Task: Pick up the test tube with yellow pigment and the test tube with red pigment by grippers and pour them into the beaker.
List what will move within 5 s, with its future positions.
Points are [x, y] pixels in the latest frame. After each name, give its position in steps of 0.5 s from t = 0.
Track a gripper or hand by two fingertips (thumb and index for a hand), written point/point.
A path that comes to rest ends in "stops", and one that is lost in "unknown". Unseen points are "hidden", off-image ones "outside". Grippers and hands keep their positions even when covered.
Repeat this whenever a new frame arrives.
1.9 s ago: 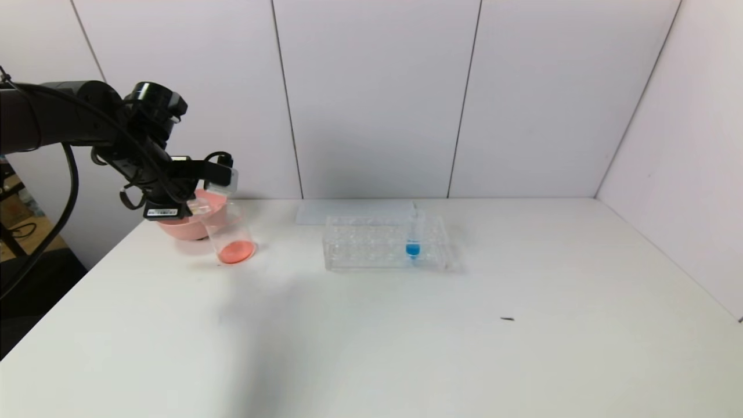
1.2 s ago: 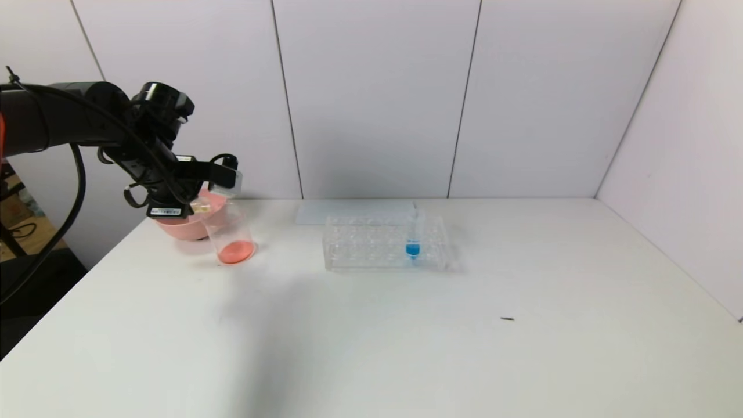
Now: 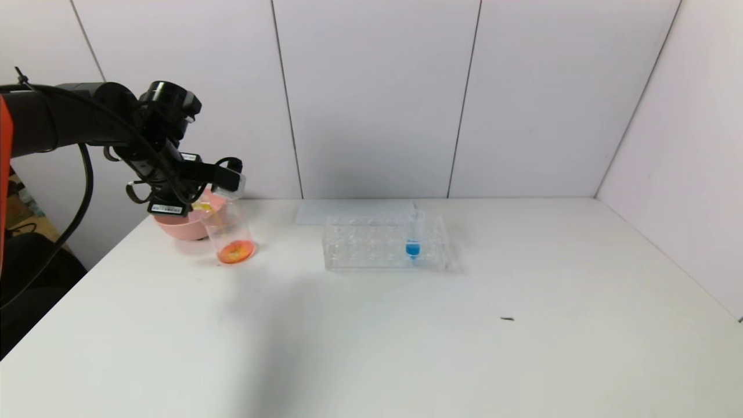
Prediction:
clear test tube with yellow pigment: [190, 203] [189, 202] [188, 201] [192, 200] [193, 198] [195, 197] [197, 196] [198, 194] [194, 195] [194, 191] [193, 178]
human hand: outside outside [36, 219]/[39, 227] [49, 222]/[55, 231] outside outside outside outside outside outside outside
robot's left gripper: [193, 196]/[190, 207] [189, 193]/[186, 204] [188, 193]/[185, 203] [190, 191]/[186, 202] [191, 189]/[186, 200] [197, 188]/[191, 198] [197, 188]/[192, 198] [202, 186]/[201, 197] [204, 184]/[206, 194] [209, 177]/[215, 186] [193, 155]/[201, 163]

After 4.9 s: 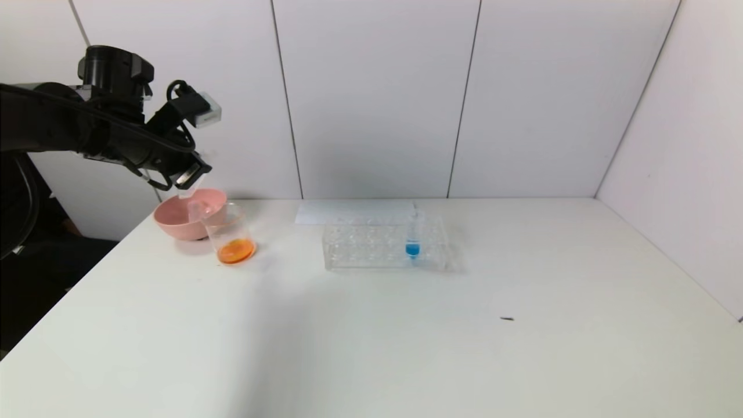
clear test tube with yellow pigment: [194, 178] [187, 179] [181, 171] [178, 166] [182, 170] [176, 175] [177, 183] [183, 190] [188, 195] stops
robot's left gripper: [197, 159]/[205, 166] [179, 158]/[189, 163] [175, 146]/[186, 150] [172, 148]/[184, 150] [174, 152]/[185, 153] [169, 158]/[181, 159] [167, 166]/[178, 167] [174, 174]/[185, 175] [181, 179]/[191, 180] [184, 184]/[194, 185] [183, 186]/[193, 187]

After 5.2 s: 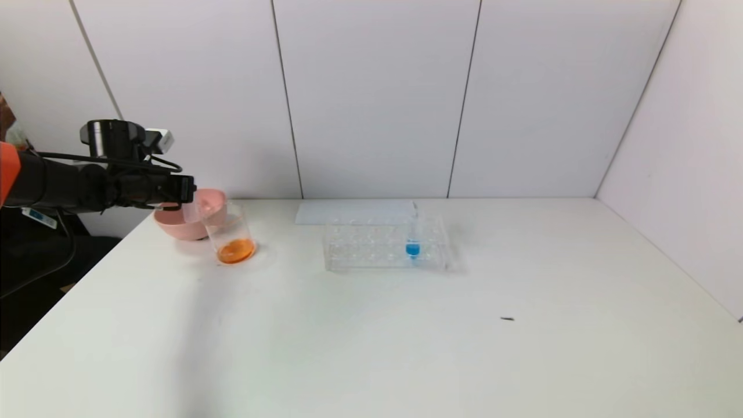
clear test tube with yellow pigment: [188, 201] [191, 206] [195, 207] [195, 205] [193, 206] [194, 210] stops
robot's left gripper: [182, 188]/[192, 189] [172, 187]/[197, 188] [161, 184]/[206, 186] [153, 173]/[200, 175] [148, 166]/[196, 168] [137, 158]/[188, 160] [132, 154]/[185, 157] [129, 152]/[183, 155] [123, 147]/[179, 151] [96, 137]/[159, 142] [62, 131]/[135, 135]

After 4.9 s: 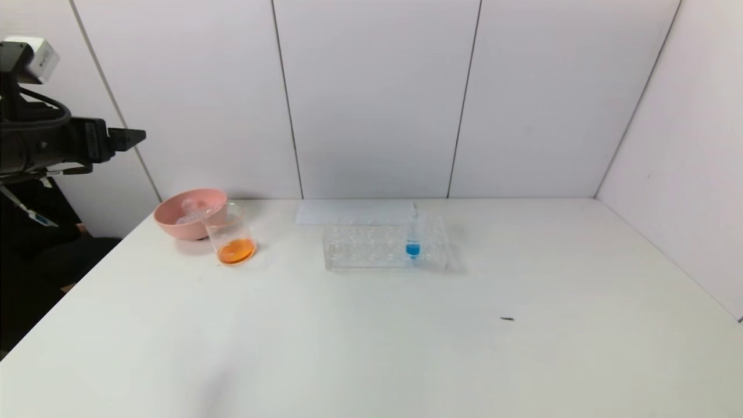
human hand: outside [70, 228]/[80, 237] outside outside outside outside outside outside [111, 226]/[118, 238] [135, 216]/[138, 226] [129, 221]/[132, 231]
robot's left gripper: [69, 131]/[139, 135] [38, 138]/[117, 142] outside/[75, 179] outside/[29, 241] outside outside outside outside outside outside outside

